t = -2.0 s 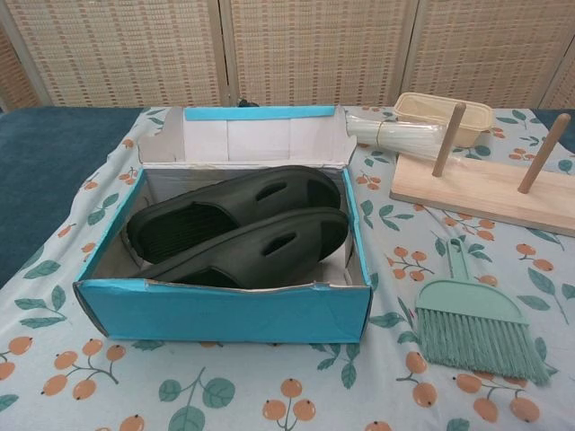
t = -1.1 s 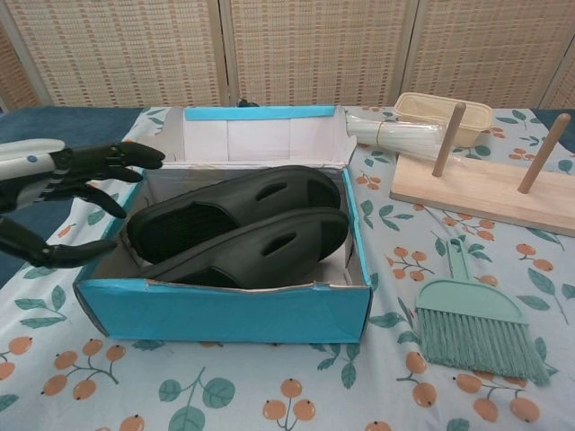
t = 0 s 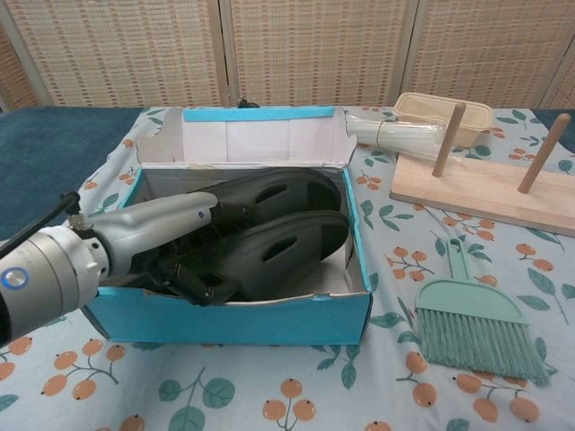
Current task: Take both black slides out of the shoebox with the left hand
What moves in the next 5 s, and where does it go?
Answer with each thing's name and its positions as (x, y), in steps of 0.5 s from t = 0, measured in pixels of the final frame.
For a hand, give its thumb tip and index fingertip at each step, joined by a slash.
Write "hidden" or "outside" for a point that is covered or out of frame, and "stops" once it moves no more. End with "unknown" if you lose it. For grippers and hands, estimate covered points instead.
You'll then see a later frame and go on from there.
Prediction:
black slide sandal: (241, 259) (237, 264) (226, 257) (205, 199) (138, 125) (18, 97) (12, 168) (49, 220) (36, 205) (31, 221) (31, 221)
black slide sandal: (234, 216) (232, 221) (233, 222) (237, 229) stops
left robot hand: (238, 285)/(252, 228) (228, 298)/(234, 246) (230, 263)/(236, 215) (209, 198)/(214, 150) (164, 132)/(168, 81) outside outside (40, 191)/(61, 144) (0, 178)/(34, 130) (0, 220)/(17, 169) (69, 174)/(108, 119)

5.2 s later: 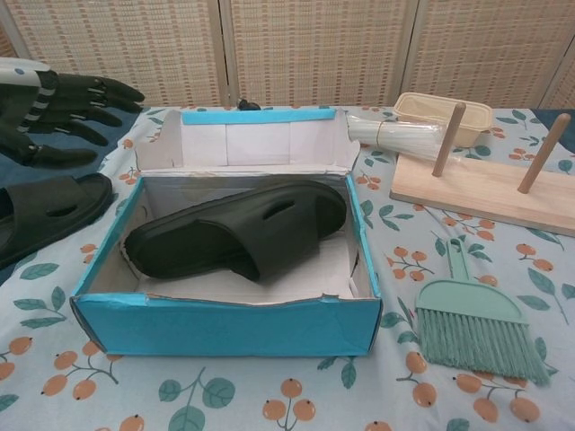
black slide sandal: (238, 231) (238, 231) (235, 232) (230, 234) (227, 224) (220, 187) (232, 216) (239, 198) (177, 134) (73, 146) (25, 202)
blue cardboard shoebox: (235, 243) (235, 243) (233, 242) (231, 241) (226, 231) (215, 215) (235, 237) (253, 240) stops
left robot hand: (96, 156)/(144, 99) (165, 222)/(208, 150) (181, 247)/(210, 189) (185, 251)/(200, 213) (187, 216)/(193, 187) (175, 185)/(181, 155) (189, 212)/(197, 180) (194, 192)/(199, 160) (129, 129)/(129, 94) outside outside
right robot hand: outside outside outside outside outside outside (450, 355)/(369, 236) (429, 368)/(347, 259) (486, 316)/(419, 188) outside outside

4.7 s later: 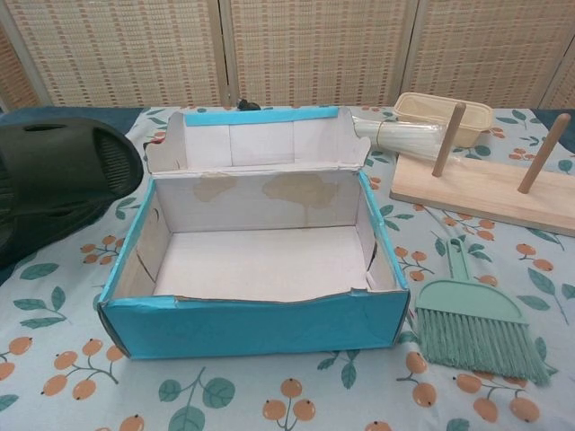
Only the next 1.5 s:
black slide sandal: (31, 176) (20, 220) (6, 308) (26, 303)

